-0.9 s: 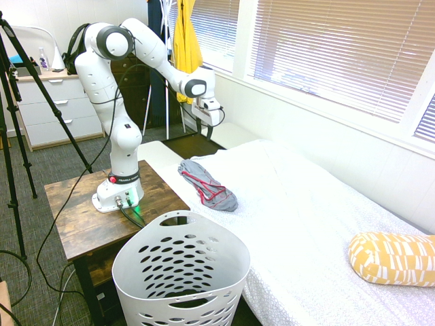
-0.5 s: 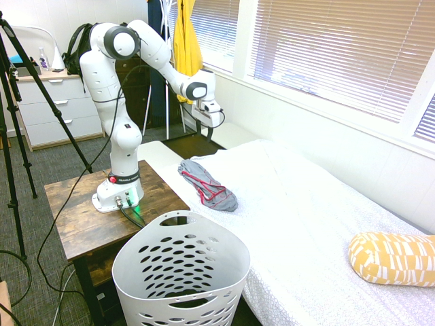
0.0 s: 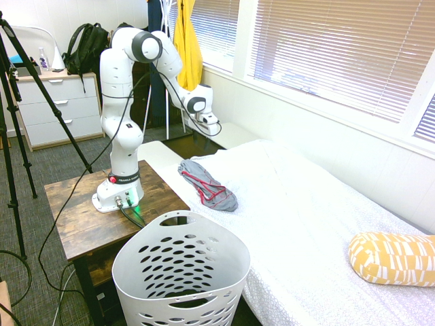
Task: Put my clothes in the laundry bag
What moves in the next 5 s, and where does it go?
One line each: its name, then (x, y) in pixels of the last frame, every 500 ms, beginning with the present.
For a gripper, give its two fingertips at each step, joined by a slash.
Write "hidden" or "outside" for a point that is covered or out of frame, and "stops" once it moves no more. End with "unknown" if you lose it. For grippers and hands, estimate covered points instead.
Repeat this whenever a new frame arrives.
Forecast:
gray garment with red trim: (207, 186) (207, 186) (207, 186) (208, 186) (210, 187) (210, 188) (210, 188) (211, 187) (216, 173) (215, 149) (191, 143)
gripper: (206, 150)/(197, 144) (200, 162)/(191, 155) (191, 174)/(182, 168) (199, 177)/(190, 172) (206, 179)/(197, 175) (205, 183)/(199, 180) (203, 182)/(201, 180) (203, 173)/(203, 173) (216, 142)/(215, 142) (224, 103)/(224, 103) (208, 64)/(207, 64)

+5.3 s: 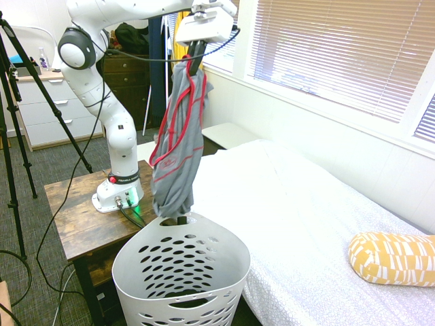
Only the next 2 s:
gray garment with red trim: (179, 140) (177, 227) (177, 278) (179, 296) (179, 297)
gripper: (187, 75)/(187, 75) (177, 178)/(177, 178) (171, 228)/(171, 227) (200, 222)/(199, 215) (241, 154)/(233, 149)

